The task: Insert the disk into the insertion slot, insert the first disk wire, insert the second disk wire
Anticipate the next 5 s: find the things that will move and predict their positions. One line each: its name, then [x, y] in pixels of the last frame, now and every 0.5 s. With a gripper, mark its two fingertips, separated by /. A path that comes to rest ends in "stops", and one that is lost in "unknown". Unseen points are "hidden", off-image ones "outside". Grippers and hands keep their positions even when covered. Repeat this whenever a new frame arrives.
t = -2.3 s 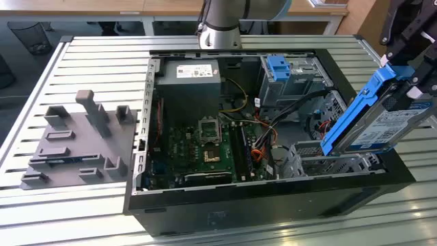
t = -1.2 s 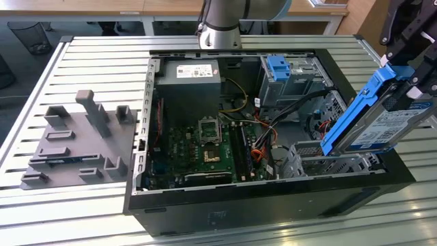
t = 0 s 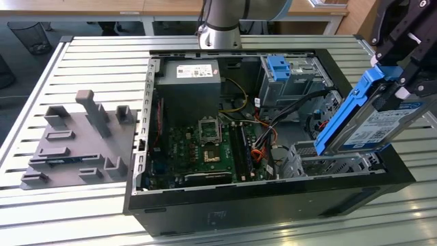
hard disk in blue caddy: [379, 112] [374, 112] [370, 113] [367, 114] [364, 114] [362, 115] [360, 115] [358, 116] [356, 117] stops
gripper: [368, 89]/[381, 105] [363, 89]/[375, 105] [358, 91]/[370, 107] [354, 92]/[365, 108] [352, 93]/[363, 108] [349, 93]/[360, 108] [347, 94]/[357, 109] [345, 95]/[355, 109] [343, 95]/[353, 110] stops

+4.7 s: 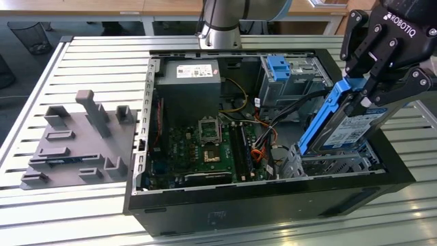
hard disk in blue caddy: [355, 118] [354, 118] [353, 119] [352, 119] [351, 120] [349, 121] [348, 123] [347, 124] [346, 125] stops
gripper: [342, 97]/[352, 112] [341, 98]/[350, 112] [340, 99]/[349, 113] [339, 100]/[348, 114] [338, 101]/[347, 115] [337, 102]/[345, 117] [336, 104]/[344, 118] [335, 105]/[343, 120] [334, 107]/[342, 121] stops

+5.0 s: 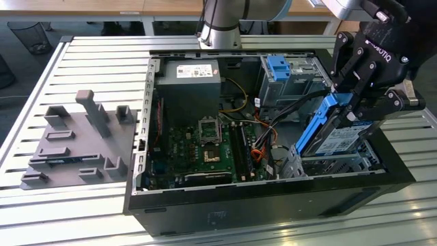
hard disk in blue caddy: [344, 128] [343, 129] [342, 130] [342, 131] [341, 132] [340, 133] [339, 135] [338, 136] [337, 137] stops
gripper: [332, 110]/[340, 124] [331, 111]/[339, 125] [330, 112]/[338, 127] [329, 113]/[337, 128] [328, 115]/[336, 129] [328, 116]/[335, 130] [327, 117]/[334, 132] [326, 119]/[333, 133] [325, 120]/[332, 134] [324, 122]/[331, 136] [323, 123]/[330, 137]

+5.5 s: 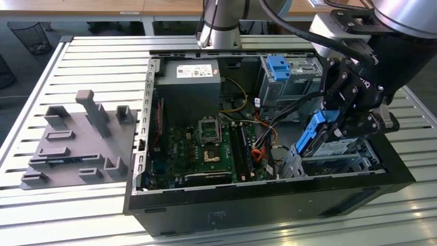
hard disk in blue caddy: [334, 141] [333, 142] [332, 142] [331, 143] [330, 144] [330, 146] [329, 147] [323, 153] [314, 163] stops
gripper: [322, 125]/[329, 139] [321, 126]/[328, 140] [320, 127]/[327, 141] [320, 128]/[326, 142] [319, 130]/[326, 143] [318, 131]/[325, 145] [317, 132]/[324, 146] [317, 133]/[323, 147] [315, 132]/[323, 149] [315, 134]/[322, 149] [317, 141]/[319, 145]

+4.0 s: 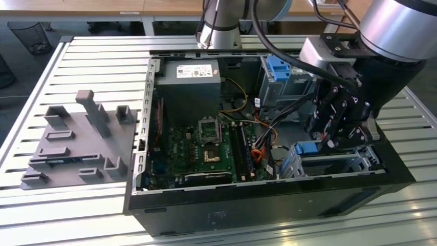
gripper: [315, 132]/[323, 149] [315, 134]/[322, 149] [317, 141]/[319, 145] [317, 143]/[317, 143] [317, 144]/[317, 144] [316, 144]/[316, 144] [316, 144]/[317, 145] [319, 144]/[319, 144] [322, 144]/[322, 144] [328, 143]/[328, 144] [330, 141]/[330, 142]

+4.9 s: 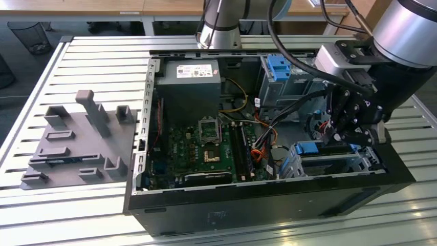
gripper: [329, 142]/[329, 142] [333, 138]/[333, 139] [333, 135]/[333, 135] [335, 132]/[335, 132] [338, 130]/[338, 130] [338, 129]/[338, 129] [337, 126]/[339, 130] [337, 125]/[339, 129] [336, 120]/[339, 127] stops

